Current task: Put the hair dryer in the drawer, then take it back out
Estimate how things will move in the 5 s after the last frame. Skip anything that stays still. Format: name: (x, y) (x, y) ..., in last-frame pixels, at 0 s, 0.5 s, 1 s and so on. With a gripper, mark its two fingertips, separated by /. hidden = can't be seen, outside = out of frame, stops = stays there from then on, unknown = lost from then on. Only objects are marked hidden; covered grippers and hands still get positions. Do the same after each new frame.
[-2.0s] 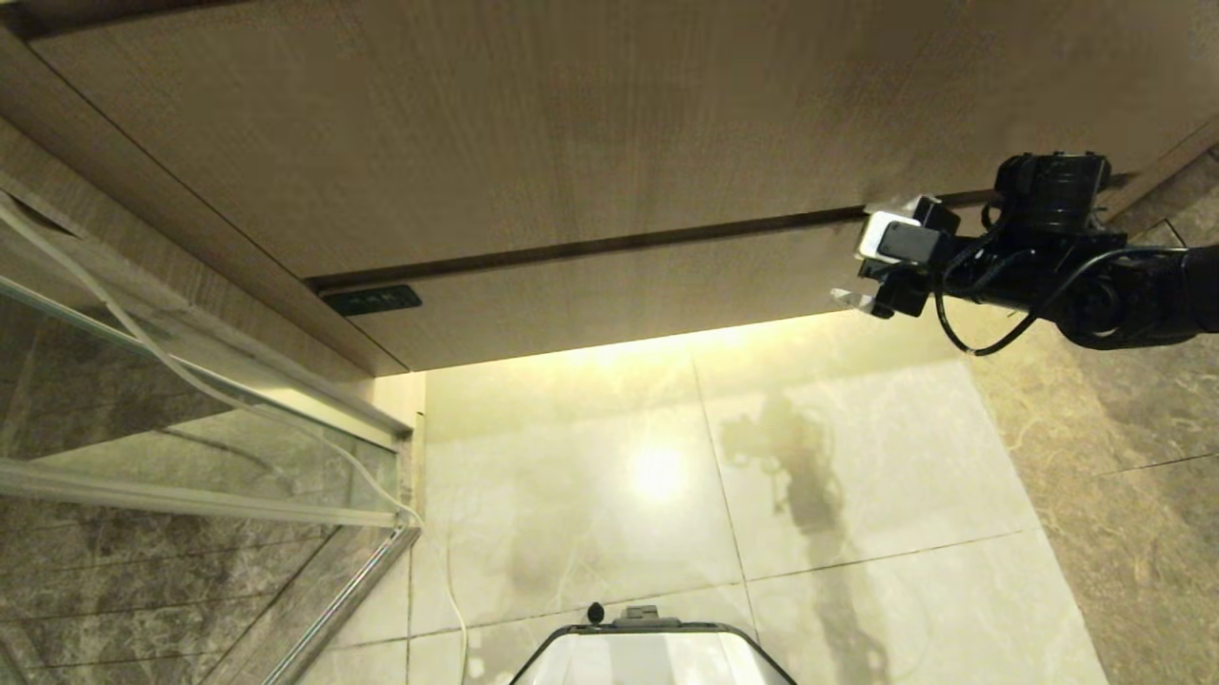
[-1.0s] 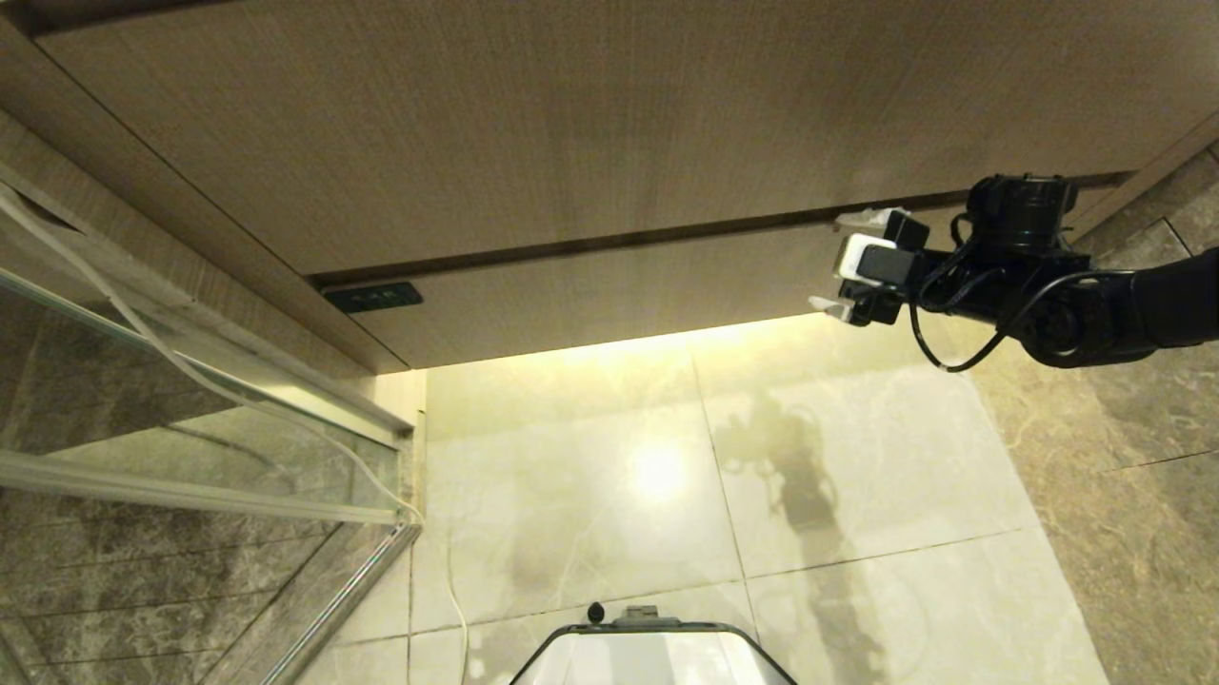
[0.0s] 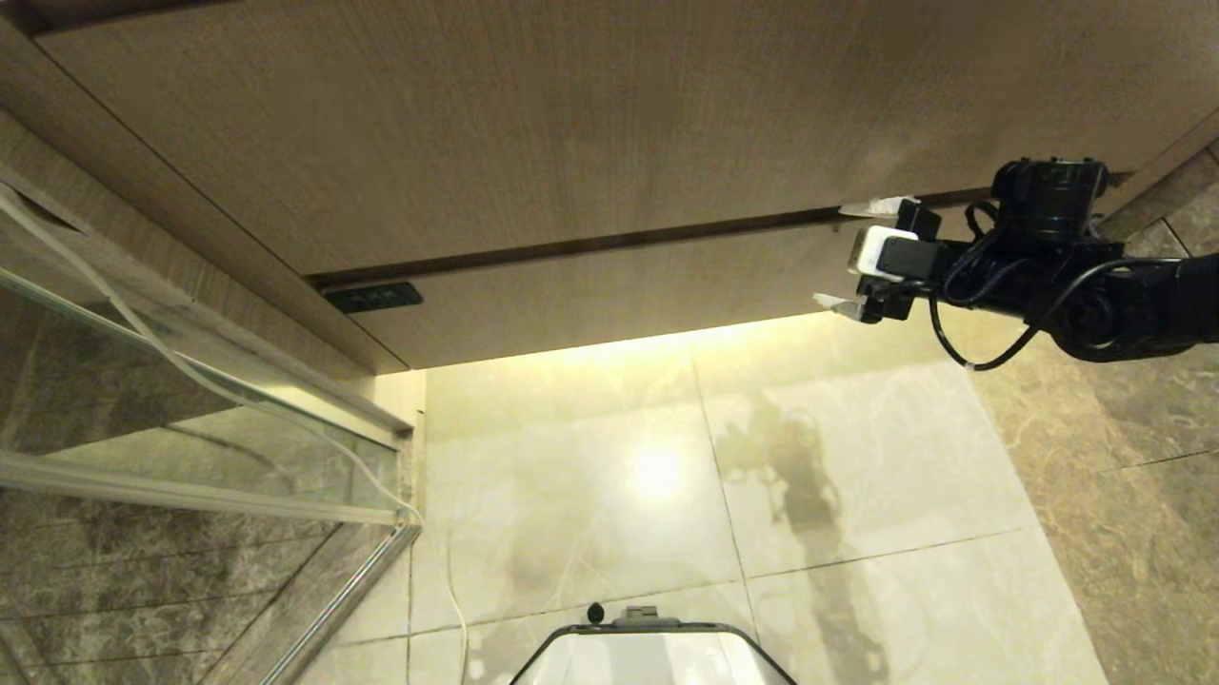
wooden drawer: (709, 274) (709, 274) (709, 274) (709, 275) (710, 283) (713, 309) (717, 346) (724, 386) (733, 424) (737, 443) (737, 443)
white hair dryer: hidden hidden hidden hidden hidden (918, 217) (926, 235) (941, 280) (958, 319) (968, 339) (968, 339)
robot's right gripper: (820, 292)/(847, 205) (810, 289)/(837, 206) (804, 279)/(833, 200) (813, 286)/(842, 212) (828, 319)/(856, 248) (836, 335)/(863, 262) (866, 371)/(888, 295) (980, 492)/(1005, 398) (1057, 480)/(1138, 404) (1125, 414)/outside (1149, 380)/(1201, 362)

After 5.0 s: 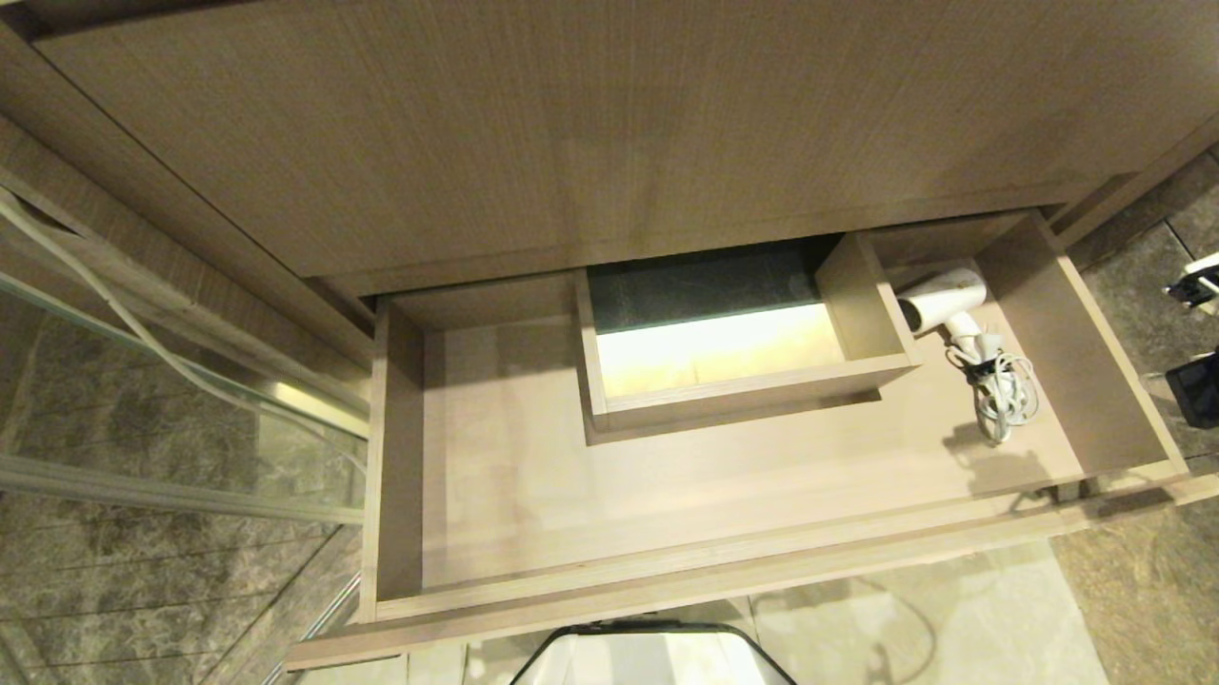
white hair dryer: (968, 339) (968, 339) (968, 339) (968, 339) (968, 340) (969, 340) (1004, 311) (1074, 311) (1159, 244) (1216, 196) (1217, 224)
robot's right gripper: (1149, 380)/(1201, 362) (1121, 345)/(1127, 342) (1027, 347)/(1077, 332) (965, 359)/(1020, 341) (950, 362)/(995, 346) (965, 353)/(993, 343) (1008, 315)/(1038, 304) (1084, 326)/(1119, 312) (1217, 295)/outside outside outside

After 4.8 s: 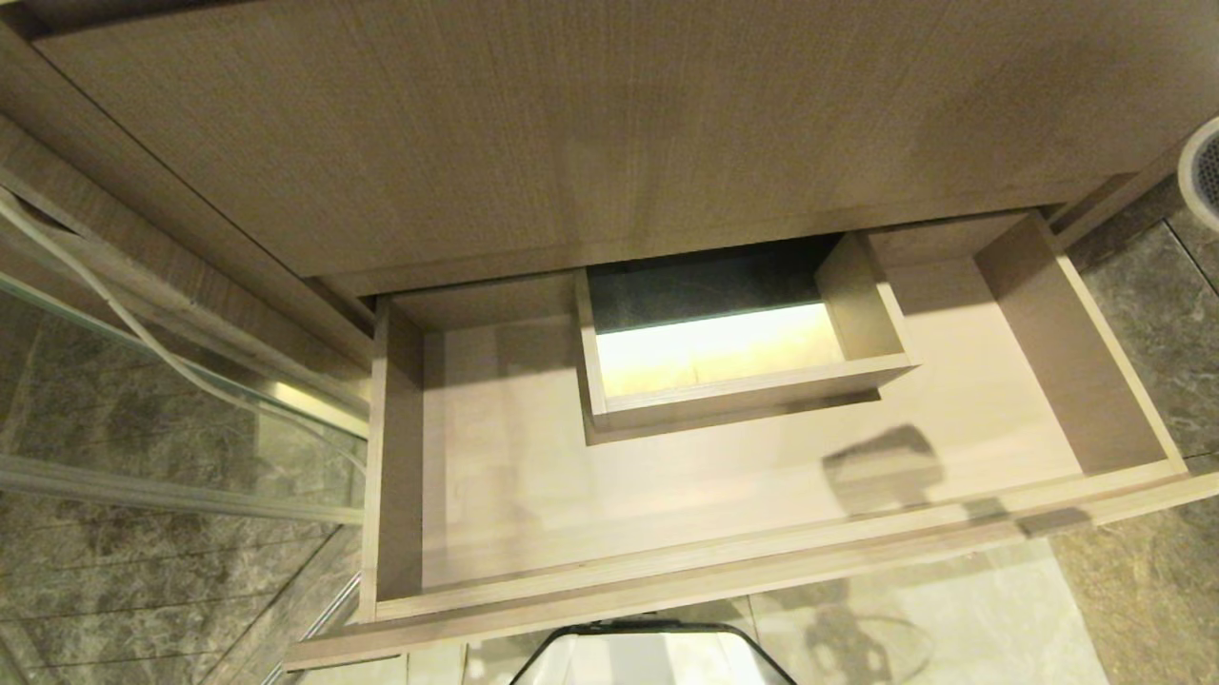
wooden drawer: (737, 443) (732, 445) (724, 454) (716, 464) (712, 466) (709, 463) (647, 462) (690, 463) (750, 464) (776, 470) (790, 483)
white hair dryer: (1217, 190) (1217, 269) (1217, 327) (1217, 348) (1217, 352) (1215, 368) (1217, 376) (1216, 383) (1215, 389) (1213, 397) (1213, 407)

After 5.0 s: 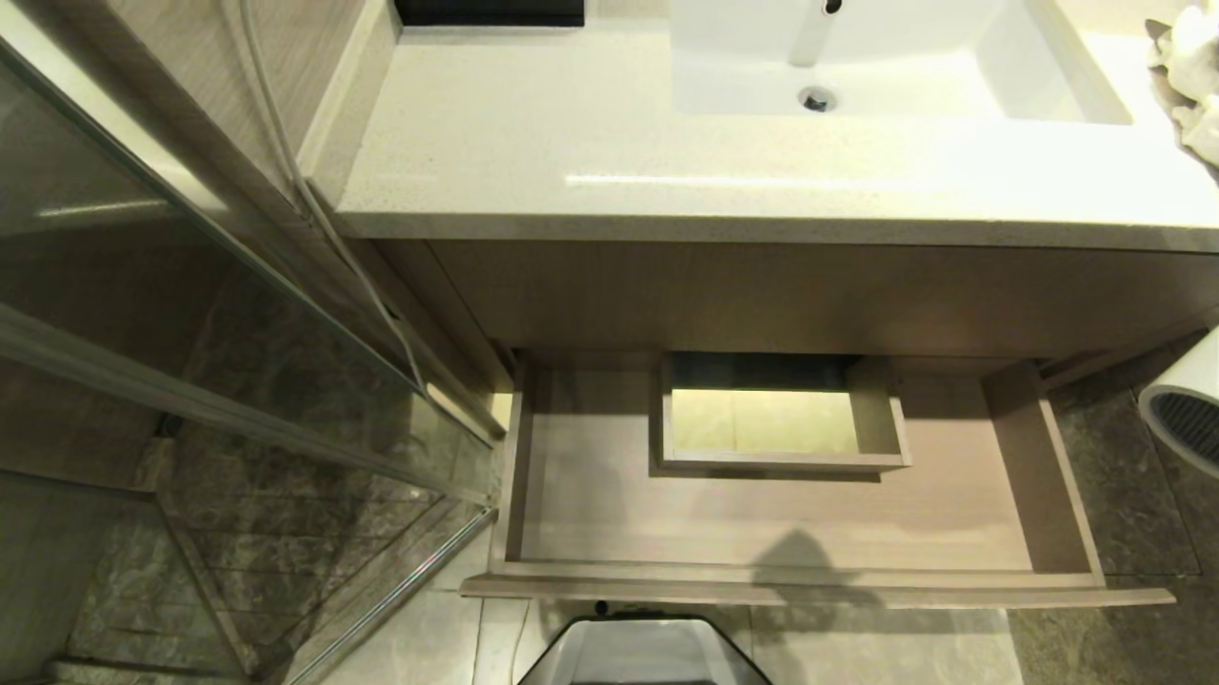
wooden drawer: (790, 483) (798, 521) (802, 546) stops
white hair dryer: (1213, 407) (1212, 402) (1211, 391) (1200, 308) (1129, 202) (1016, 178) (1013, 188) (1020, 194) (1027, 192) (1032, 190) (1037, 188)
robot's right gripper: outside outside outside outside outside (1069, 157)/(1083, 142) (1073, 187)/(1084, 175) (1118, 167)/(1129, 154) (1151, 163)/(1163, 148) (1194, 140)/(1208, 123) outside

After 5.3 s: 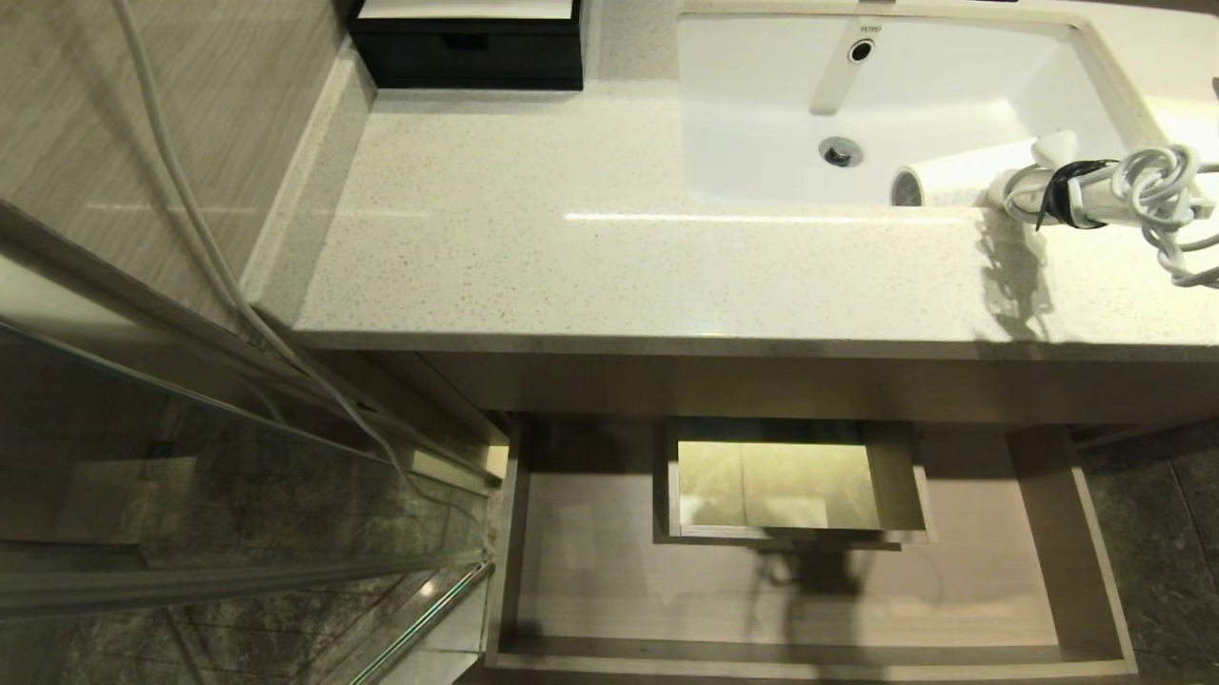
white hair dryer: (1040, 186) (1056, 170) (1075, 178) (1089, 221) (1095, 238) (1091, 239) (1086, 237) (1079, 232) stops

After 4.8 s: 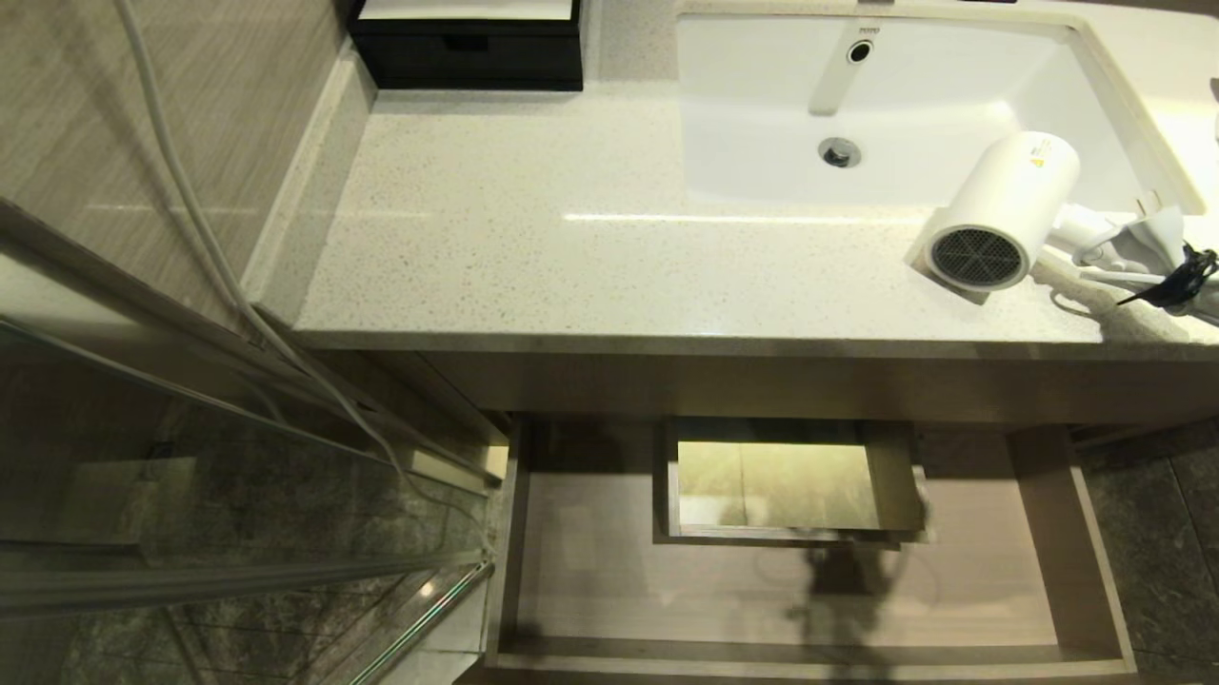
wooden drawer: (802, 548) (802, 548) (802, 548) (802, 548) (802, 548) (802, 548) (801, 542) (798, 520) (790, 478) (783, 433) (791, 422)
white hair dryer: (1074, 234) (1074, 238) (1074, 238) (1074, 238) (1074, 238) (1074, 238) (1069, 229) (1049, 194) (1015, 135) (992, 83) (1049, 49)

